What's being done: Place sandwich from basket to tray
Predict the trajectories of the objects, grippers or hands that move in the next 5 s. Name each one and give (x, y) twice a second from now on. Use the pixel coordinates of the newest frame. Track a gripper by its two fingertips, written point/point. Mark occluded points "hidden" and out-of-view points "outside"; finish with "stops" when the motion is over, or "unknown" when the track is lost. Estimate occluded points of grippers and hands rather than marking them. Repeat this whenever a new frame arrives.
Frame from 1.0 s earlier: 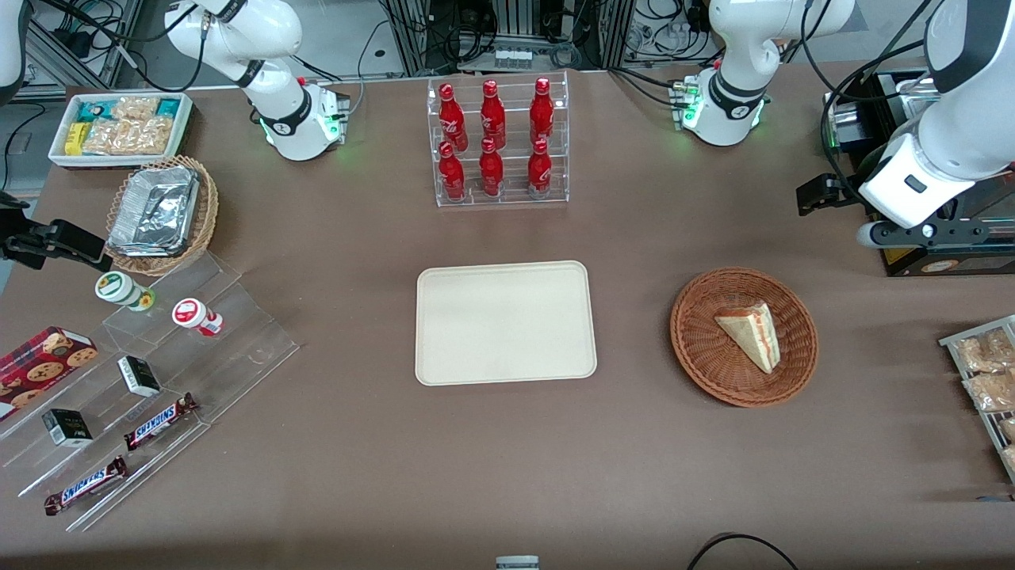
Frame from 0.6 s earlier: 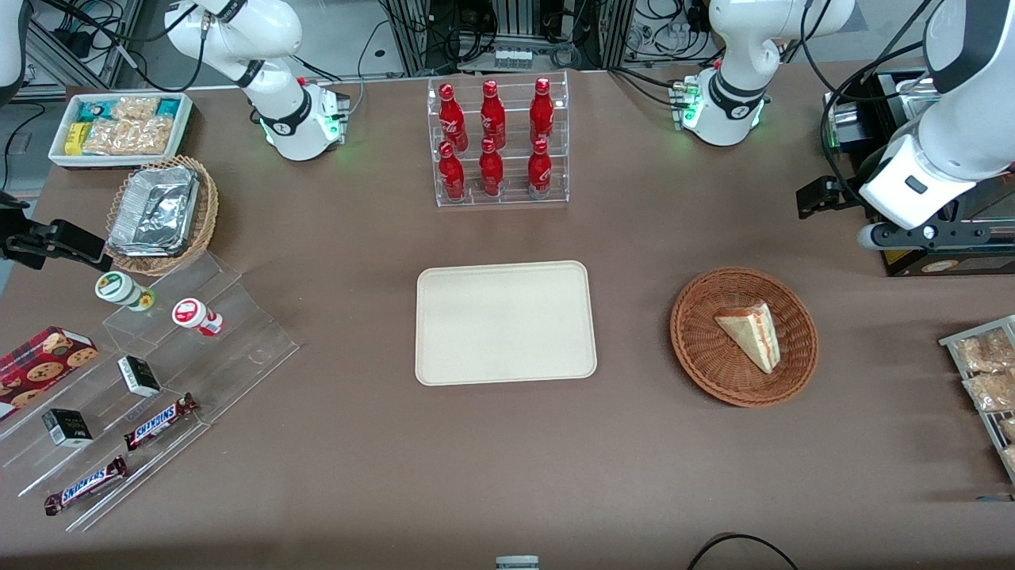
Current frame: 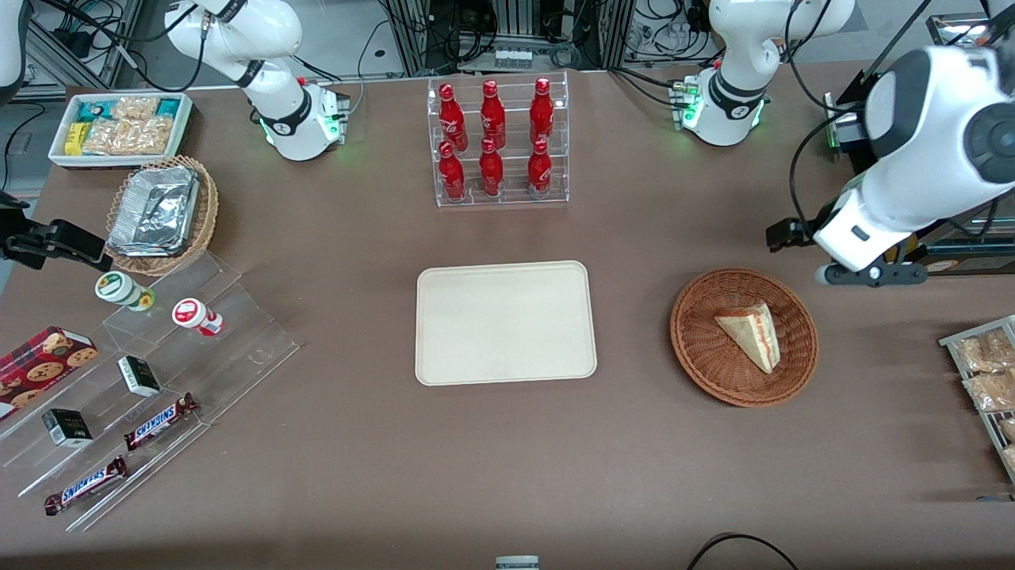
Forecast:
triangular sandwich: (752, 334) (752, 334) (752, 334) (752, 334) (752, 334) (752, 330) (749, 326) (687, 312) (599, 315) (557, 319) (514, 324)
gripper: (775, 246)/(830, 245) (754, 273)/(804, 273) (752, 293)/(796, 284) (745, 320)/(780, 297) (738, 327)/(771, 304) (744, 323)/(758, 312) (750, 311)/(756, 307) (687, 291)/(694, 288) (599, 286)/(607, 285) (530, 303)/(537, 302) (503, 304)/(510, 303)

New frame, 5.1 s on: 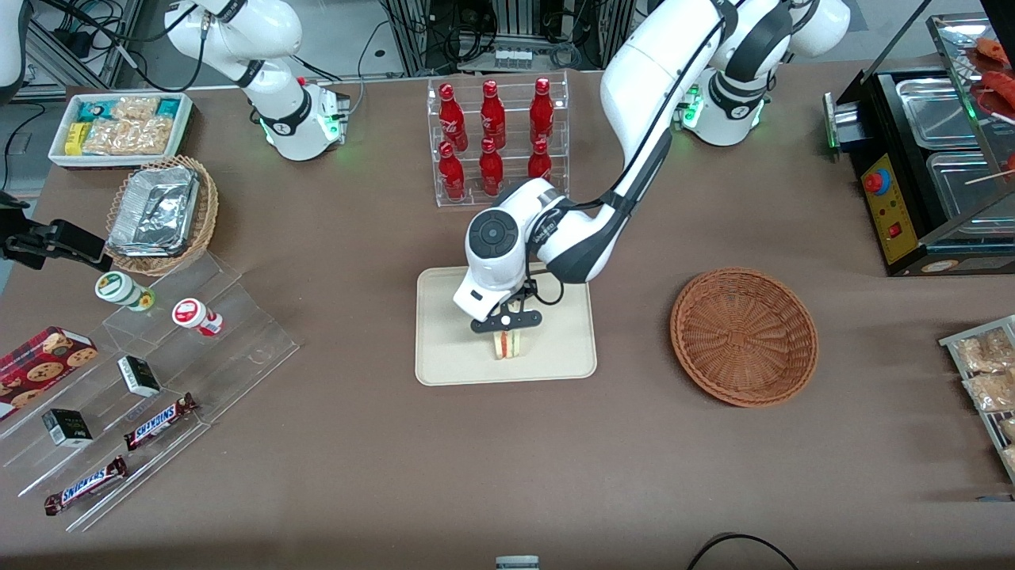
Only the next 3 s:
gripper: (502, 304)/(508, 303) (499, 300)/(506, 299) (490, 304)/(517, 299) (480, 296)/(524, 288) (530, 298)/(579, 286) (637, 298)/(691, 293) (741, 269)/(799, 269)

